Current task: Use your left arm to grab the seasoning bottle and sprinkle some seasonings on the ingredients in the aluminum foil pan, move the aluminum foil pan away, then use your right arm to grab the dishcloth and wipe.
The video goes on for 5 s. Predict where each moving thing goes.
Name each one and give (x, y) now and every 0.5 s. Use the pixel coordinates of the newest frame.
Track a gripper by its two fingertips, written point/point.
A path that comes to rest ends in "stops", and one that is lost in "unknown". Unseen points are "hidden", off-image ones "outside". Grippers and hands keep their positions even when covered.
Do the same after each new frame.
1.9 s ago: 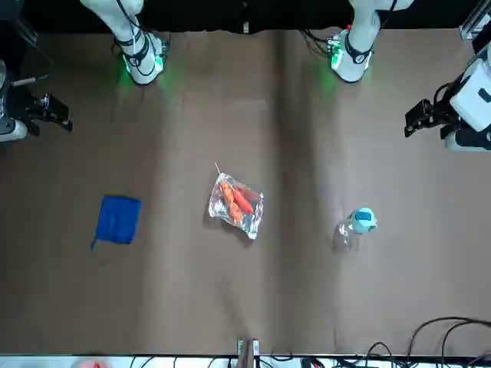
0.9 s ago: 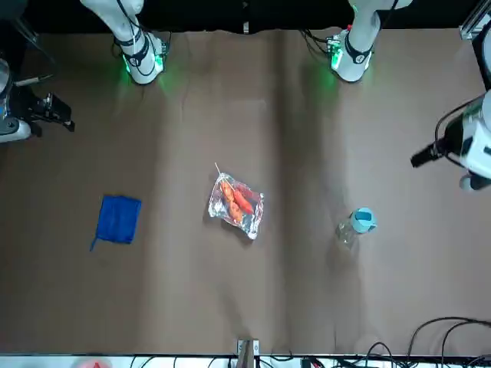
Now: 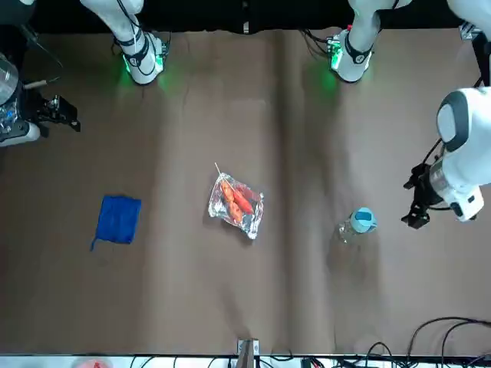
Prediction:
left gripper: (79, 131)/(79, 125) (78, 138)/(79, 131) (80, 140)/(80, 134) stops
right gripper: (402, 219)/(404, 186) (380, 232)/(381, 201) (374, 234)/(374, 204) (371, 235)/(370, 204) (370, 235)/(369, 204) (369, 234)/(369, 205) (368, 232)/(368, 208) (367, 231)/(367, 210) stops

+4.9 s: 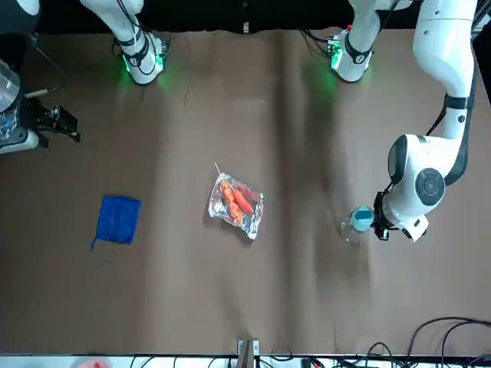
clear seasoning bottle with light blue cap: (356, 225) (355, 221) (335, 213) (313, 208) (290, 209) (277, 210) (281, 217) stops
left gripper: (78, 142)/(79, 136) (78, 142)/(79, 136) (79, 142)/(80, 136) (78, 144)/(79, 137) (80, 149)/(81, 143) (79, 152)/(80, 145) (82, 159)/(83, 153) (83, 162)/(84, 156) stops
right gripper: (365, 228)/(365, 213) (362, 225)/(362, 210) (341, 217)/(342, 201) (317, 211)/(318, 196) (294, 211)/(291, 197) (278, 210)/(283, 199) (276, 215)/(288, 206) (274, 214)/(288, 206) (273, 213)/(287, 205) stops

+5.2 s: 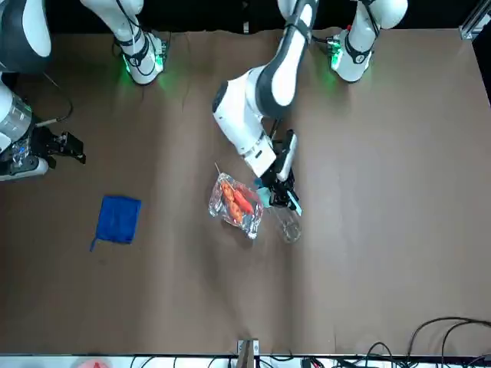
clear seasoning bottle with light blue cap: (281, 214) (313, 213) (345, 212) (367, 213) (369, 221) (370, 229) (366, 229) (361, 228) stops
right gripper: (274, 207)/(288, 199) (314, 211)/(324, 199) (354, 216)/(359, 199) (382, 221)/(383, 201) (382, 227)/(384, 208) (383, 233)/(384, 216) (378, 233)/(379, 216) (373, 233)/(375, 215) (376, 240)/(378, 206) (392, 239)/(397, 204) (355, 224)/(364, 201)

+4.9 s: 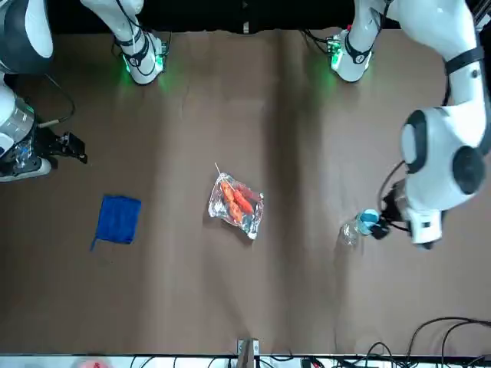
aluminum foil pan with food: (236, 205) (236, 205) (236, 205) (236, 205) (236, 205) (237, 205) (237, 205) (233, 203) (231, 195) (234, 167) (235, 147)
blue dishcloth: (118, 219) (118, 219) (118, 219) (118, 219) (118, 219) (118, 219) (119, 219) (120, 220) (123, 220) (142, 214) (182, 200)
left gripper: (86, 163)/(86, 157) (86, 164)/(86, 157) (89, 168)/(87, 157) (110, 195)/(109, 186) (121, 216)/(121, 207) (126, 222)/(125, 214) (128, 220)/(126, 212) (128, 218)/(126, 212) (131, 216)/(129, 211) (149, 210)/(147, 206) (191, 199)/(189, 194)
right gripper: (369, 229)/(381, 201) (315, 210)/(318, 200) (279, 198)/(278, 188) (260, 208)/(261, 193) (252, 214)/(256, 200) (250, 214)/(254, 205) (250, 211)/(253, 205) (249, 208)/(251, 202) (250, 198)/(252, 192) (253, 165)/(255, 160) (253, 141)/(254, 135)

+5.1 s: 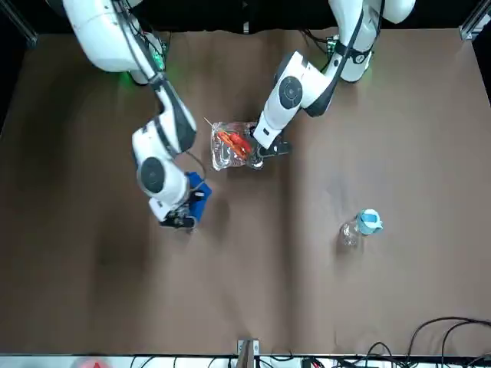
blue dishcloth: (193, 198) (218, 196) (226, 202) (234, 208) (239, 214) (223, 223) (229, 217) (245, 210) (227, 220) (205, 226) (163, 226)
left gripper: (204, 197)/(203, 192) (228, 198)/(225, 194) (234, 207)/(232, 203) (241, 213)/(241, 209) (245, 219)/(246, 216) (227, 231)/(229, 227) (234, 224)/(236, 220) (249, 212)/(251, 208) (232, 225)/(234, 222) (211, 229)/(212, 225) (165, 229)/(165, 224)
right gripper: (253, 140)/(254, 134) (252, 137)/(253, 131) (253, 146)/(252, 129) (268, 171)/(268, 155) (286, 195)/(286, 179) (318, 183)/(317, 168) (356, 163)/(351, 149) (377, 151)/(375, 138) (394, 124)/(393, 115) (407, 118)/(405, 110) (408, 118)/(406, 110)

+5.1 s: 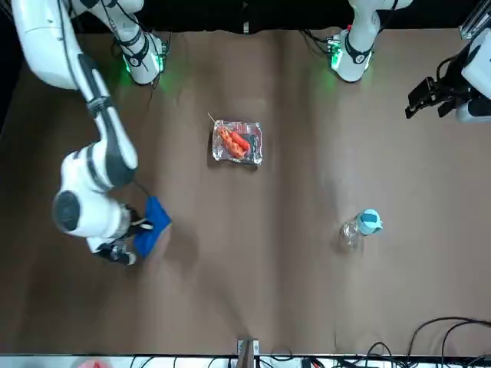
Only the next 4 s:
blue dishcloth: (151, 226) (107, 227) (91, 222) (107, 222) (116, 222) stops
left gripper: (152, 228)/(152, 224) (104, 227)/(103, 223) (91, 222)/(90, 218) (108, 222)/(107, 217) (119, 222)/(117, 216) (107, 222)/(105, 211) (93, 206)/(91, 193) (87, 176)/(86, 165) (81, 146)/(81, 138)
right gripper: (408, 118)/(406, 110) (409, 120)/(407, 112) (408, 122)/(406, 114) (408, 122)/(405, 115) (407, 124)/(405, 116) (407, 125)/(404, 118) (408, 126)/(405, 119) stops

